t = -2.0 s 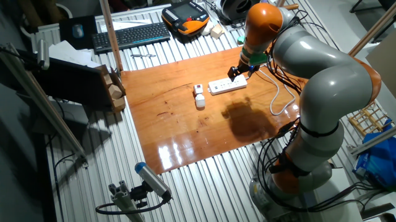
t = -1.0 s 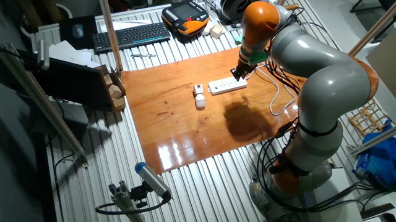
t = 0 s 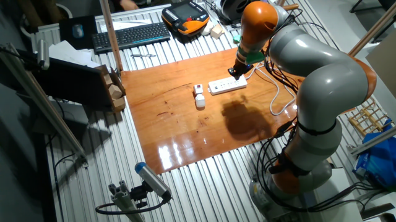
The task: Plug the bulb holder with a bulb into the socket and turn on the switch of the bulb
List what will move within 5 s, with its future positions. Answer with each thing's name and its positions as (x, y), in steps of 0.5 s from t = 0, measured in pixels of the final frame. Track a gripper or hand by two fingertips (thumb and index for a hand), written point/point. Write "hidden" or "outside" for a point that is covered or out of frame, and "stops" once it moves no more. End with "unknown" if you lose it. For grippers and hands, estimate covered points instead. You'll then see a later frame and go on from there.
white bulb holder with bulb: (199, 96) (199, 96) (199, 96) (199, 96) (201, 88) (205, 75) (215, 66) (218, 65) stops
human hand: (137, 7)/(133, 10) (145, 14)/(142, 18) (166, 44)/(165, 50) (186, 72)/(185, 81) (194, 77)/(193, 85) (200, 69)/(199, 75) (209, 58)/(210, 64) stops
gripper: (236, 79)/(236, 79) (230, 82)/(230, 82) (226, 86)/(226, 86) (223, 90)/(223, 90) (222, 90)/(222, 90) (223, 89)/(223, 89) (223, 88)/(223, 88) (223, 88)/(223, 88) stops

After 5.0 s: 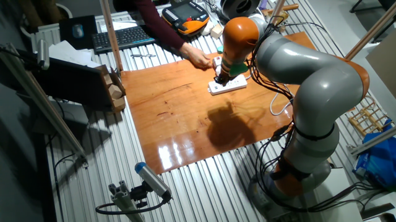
human hand: (212, 59)/(212, 65) (187, 43)/(184, 49) (217, 49)/(214, 55) (227, 52)/(225, 60) (223, 58)/(220, 65) (223, 59)/(220, 67) (223, 60)/(221, 67) (203, 51)/(203, 61) (152, 1)/(152, 6) (147, 7)/(147, 12) (145, 9)/(144, 15)
gripper: (223, 85)/(223, 85) (223, 83)/(223, 83) (223, 82)/(223, 82) (224, 81)/(224, 81) (229, 76)/(229, 76) (229, 76)/(229, 76) (229, 76)/(229, 76) (228, 77)/(228, 77) (228, 79)/(228, 79) (227, 77)/(227, 77) (232, 72)/(232, 72)

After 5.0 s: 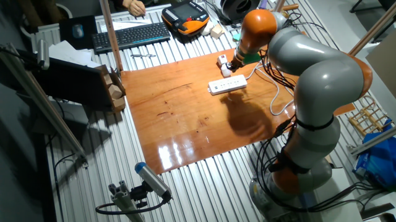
gripper: (233, 71)/(233, 71) (235, 72)/(235, 72) (234, 71)/(234, 71) (234, 71)/(234, 71) (234, 71)/(234, 71) (234, 71)/(234, 71) (231, 64)/(231, 64) (228, 59)/(228, 59) stops

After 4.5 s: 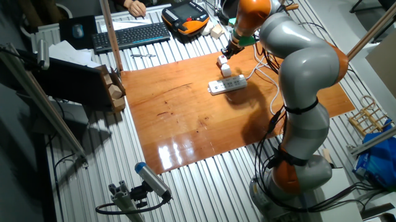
gripper: (227, 59)/(227, 59) (227, 58)/(227, 58) (227, 52)/(227, 52) (225, 54)/(228, 53) (222, 53)/(230, 51) (219, 53)/(232, 50) (219, 53)/(233, 49) (220, 55)/(230, 52) (219, 58)/(229, 55) stops

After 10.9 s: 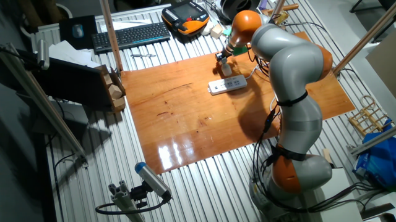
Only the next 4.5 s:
white bulb holder with bulb: (225, 66) (226, 65) (226, 63) (226, 63) (226, 64) (230, 67) (232, 69) (233, 72) stops
gripper: (218, 61)/(224, 59) (218, 58)/(224, 56) (218, 59)/(225, 56) (218, 58)/(224, 57) (218, 58)/(225, 57) (222, 63)/(229, 61) (226, 66)/(232, 64) stops

